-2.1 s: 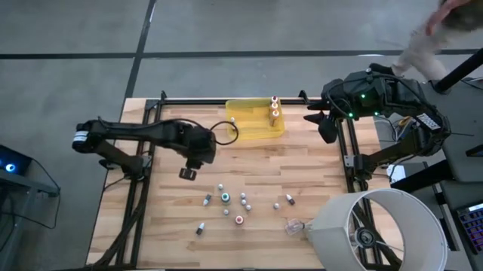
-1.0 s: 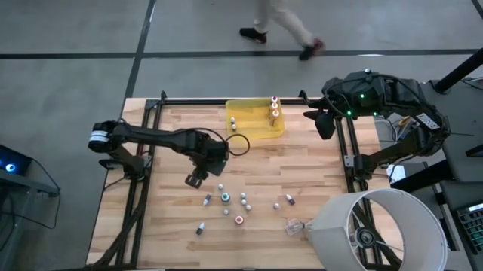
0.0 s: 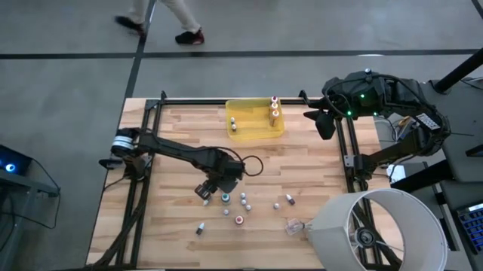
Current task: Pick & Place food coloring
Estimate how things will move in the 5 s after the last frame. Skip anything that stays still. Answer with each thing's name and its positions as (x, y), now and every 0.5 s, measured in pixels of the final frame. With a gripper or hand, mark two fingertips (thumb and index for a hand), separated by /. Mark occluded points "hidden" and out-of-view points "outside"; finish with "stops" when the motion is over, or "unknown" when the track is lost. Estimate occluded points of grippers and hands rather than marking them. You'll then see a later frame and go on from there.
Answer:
robot's left gripper: (222, 182)/(216, 188) (225, 182)/(220, 188) (224, 183)/(219, 189) (224, 184)/(219, 190) (224, 184)/(219, 190) (223, 185)/(219, 190) (222, 186)/(219, 190) (221, 187)/(220, 189) (222, 180)/(220, 182) (230, 146)/(229, 149) (231, 108)/(231, 111)

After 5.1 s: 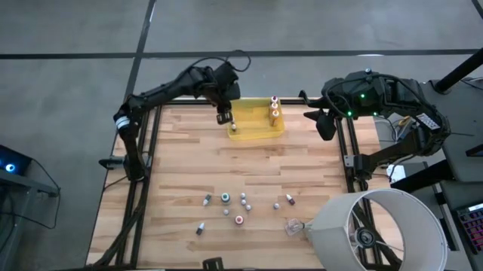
human hand: outside outside (199, 265)/(196, 255) (202, 263)/(199, 253) (202, 262)/(200, 253) (203, 262)/(201, 253) (205, 262)/(203, 252) (205, 262)/(204, 252) (205, 261)/(204, 251) (204, 257)/(198, 245) outside
robot's left gripper: (229, 106)/(230, 108) (229, 102)/(230, 104) (231, 102)/(231, 104) (232, 106)/(232, 108) (230, 110)/(231, 112) (232, 110)/(232, 112) (232, 114)/(232, 115) (232, 114)/(233, 116) (233, 111)/(233, 114) (238, 97)/(239, 101) (240, 97)/(241, 101)
robot's right gripper: (304, 114)/(308, 106) (300, 114)/(305, 107) (292, 118)/(297, 111) stops

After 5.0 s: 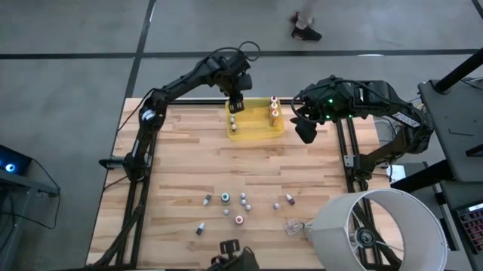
robot's left gripper: (240, 97)/(241, 101) (235, 109)/(236, 114) (222, 123)/(223, 127) (202, 152)/(203, 157) (193, 177)/(195, 182) (189, 191)/(192, 195) (185, 199)/(188, 203) (182, 217)/(184, 220) (185, 224)/(187, 226) (190, 224)/(192, 227) (195, 217)/(197, 219)

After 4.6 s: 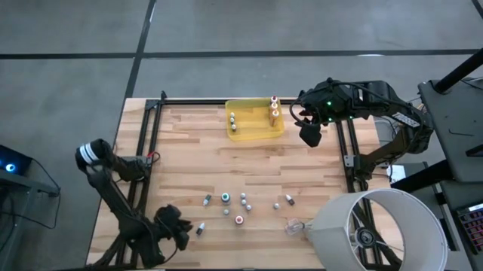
robot's left gripper: (191, 224)/(194, 227) (193, 214)/(196, 216) (195, 215)/(196, 217) (197, 213)/(199, 214) (200, 212)/(204, 216) (200, 207)/(206, 212) (202, 207)/(208, 211) (204, 206)/(210, 210) (205, 205)/(210, 209) (206, 201)/(211, 205) (203, 200)/(209, 204)

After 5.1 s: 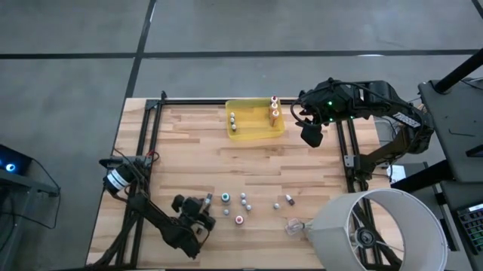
small green food coloring bottle: (208, 199) (208, 198) (208, 196) (208, 193) (209, 191) stops
robot's left gripper: (203, 199)/(209, 203) (201, 197)/(208, 200) (201, 194)/(206, 198) (201, 191)/(207, 194) (203, 187)/(208, 191) stops

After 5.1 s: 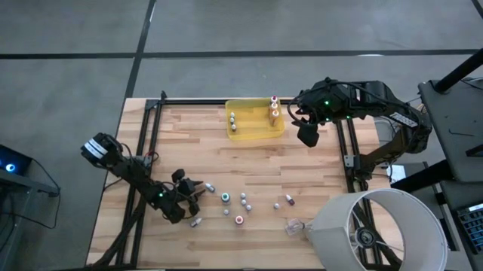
small green food coloring bottle: (210, 187) (210, 187) (211, 189) (212, 190) (212, 190) (214, 183) (215, 176) (217, 166) (219, 143) (224, 129) (225, 123)
robot's left gripper: (204, 183)/(206, 189) (205, 183)/(207, 190) (208, 186)/(210, 192) (210, 189)/(211, 195) (211, 188)/(212, 194) (211, 190)/(211, 193) (214, 185)/(215, 187) (216, 166)/(217, 168) (216, 141)/(217, 143) (224, 129)/(225, 131) (222, 124)/(223, 125)
robot's right gripper: (292, 123)/(295, 114) (292, 123)/(295, 114) (292, 122)/(295, 114) (290, 121)/(293, 112) (290, 121)/(293, 112) (290, 121)/(293, 112) (290, 121)/(293, 113) (292, 122)/(295, 114) (293, 122)/(295, 113) (285, 122)/(286, 112) (277, 117)/(279, 108)

